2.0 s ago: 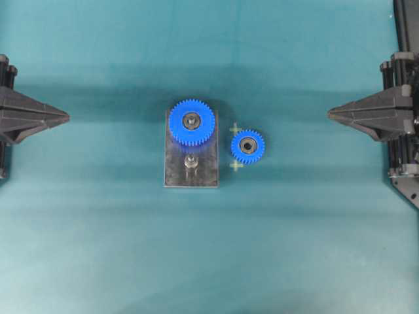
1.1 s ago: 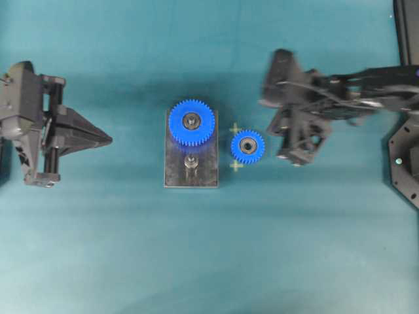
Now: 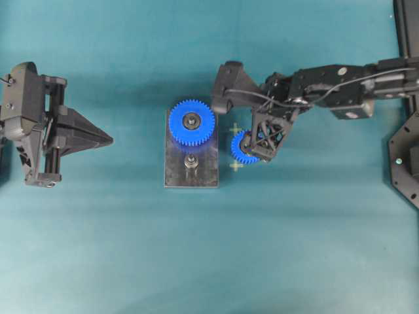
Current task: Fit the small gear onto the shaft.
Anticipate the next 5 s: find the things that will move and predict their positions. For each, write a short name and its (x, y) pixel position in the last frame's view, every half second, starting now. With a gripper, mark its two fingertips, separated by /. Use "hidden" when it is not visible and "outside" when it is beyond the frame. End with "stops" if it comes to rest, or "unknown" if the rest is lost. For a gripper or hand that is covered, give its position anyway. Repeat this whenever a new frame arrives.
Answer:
small blue gear: (247, 146) (249, 145) (219, 150) (199, 155) (191, 157) stops
robot's left gripper: (120, 142)/(119, 144) (120, 141)/(120, 142) (118, 141)/(118, 142) (119, 140)/(119, 142) (117, 142)/(116, 143) (114, 142)/(114, 143) (113, 141)/(113, 142) (110, 142)/(110, 143) stops
robot's right gripper: (247, 149)/(257, 118) (248, 145)/(254, 127) (223, 145)/(226, 131) (189, 154)/(192, 139) (190, 154)/(193, 140) (189, 164)/(195, 133) (178, 148)/(179, 143) (183, 146)/(183, 146) (216, 144)/(216, 144) (191, 145)/(191, 145) (194, 142)/(194, 142)

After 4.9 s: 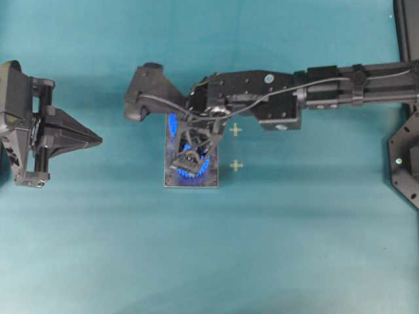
robot's right gripper: (188, 143)/(188, 143) (216, 173)/(216, 173) (178, 145)/(178, 145) (207, 151)/(207, 151) (201, 161)/(201, 161) (179, 139)/(179, 139) (186, 139)/(186, 139) (210, 162)/(210, 162) (226, 147)/(226, 147) (223, 152)/(223, 152) (230, 157)/(230, 157)

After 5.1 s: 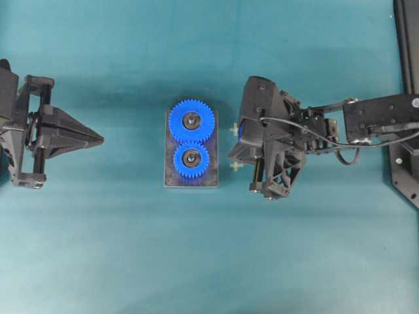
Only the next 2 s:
robot's left gripper: (110, 141)/(109, 143) (108, 142)/(108, 144) (109, 143)/(109, 145) (107, 144)/(106, 145) (97, 140)/(97, 142)

